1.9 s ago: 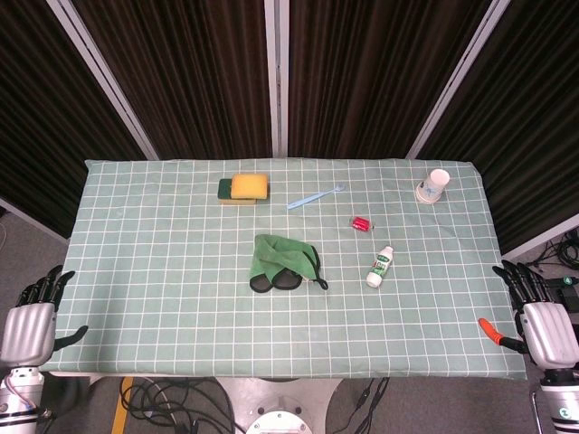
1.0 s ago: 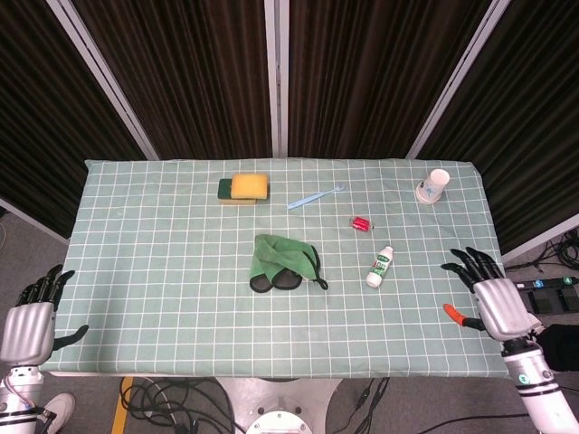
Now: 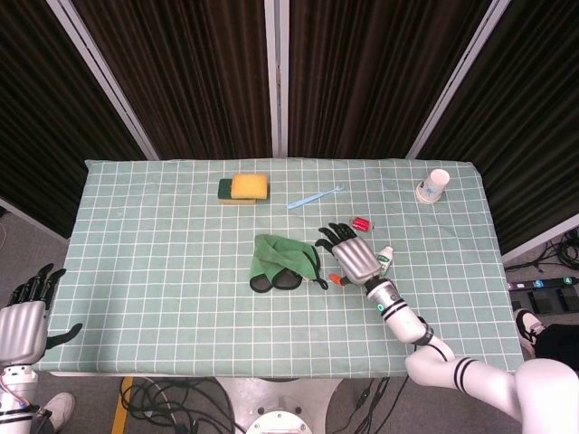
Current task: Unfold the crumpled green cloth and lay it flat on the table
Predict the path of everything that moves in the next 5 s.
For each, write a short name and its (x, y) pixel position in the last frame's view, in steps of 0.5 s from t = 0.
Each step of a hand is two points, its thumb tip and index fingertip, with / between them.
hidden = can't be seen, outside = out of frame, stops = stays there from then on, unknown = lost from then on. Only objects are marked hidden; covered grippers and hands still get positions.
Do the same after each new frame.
green cloth with black edging: (284, 262) (280, 262) (277, 263) (275, 264) (277, 262) (279, 244) (274, 236) (255, 236) (241, 229) (236, 225) (235, 229)
left robot hand: (81, 325)/(65, 269) (78, 325)/(61, 269) (78, 325)/(61, 270) (83, 322)/(66, 267) (109, 304)/(95, 250) (164, 269)/(157, 226) (194, 264)/(189, 225) (204, 271)/(200, 238) (221, 268)/(218, 239) (229, 265)/(224, 241) (228, 264)/(223, 245)
right robot hand: (330, 276)/(316, 244) (308, 272)/(290, 244) (295, 278)/(276, 253) (285, 276)/(268, 258) (286, 253)/(273, 242) (292, 220)/(281, 204) (266, 230)/(256, 211) (233, 222)/(222, 204) (220, 211)/(210, 191) (226, 198)/(219, 175) (222, 207)/(213, 185)

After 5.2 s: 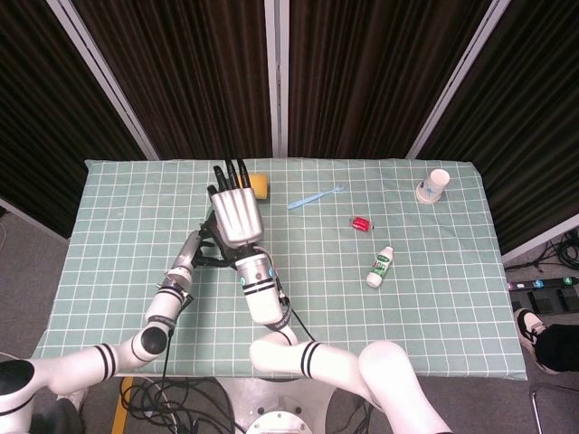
green cloth with black edging: (234, 231) (239, 231) (247, 232) (244, 232) (237, 228) (234, 208) (242, 252) (243, 275) (246, 286) (247, 291) (248, 291)
left robot hand: (228, 263)/(222, 247) (223, 256)/(220, 249) (210, 253)/(208, 247) (192, 243)/(189, 236) (178, 227)/(175, 220) (183, 213)/(177, 207) (196, 278)/(193, 271) (198, 313)/(197, 304) (198, 329)/(201, 305) (193, 328)/(201, 287) (166, 309)/(170, 267)
right robot hand: (220, 212)/(210, 190) (230, 217)/(224, 195) (258, 213)/(252, 194) (277, 214)/(271, 198) (286, 215)/(280, 200) (287, 215)/(277, 201) (294, 265)/(280, 253) (293, 296)/(278, 287) (295, 312)/(280, 305) (302, 328)/(280, 303) (336, 319)/(313, 271)

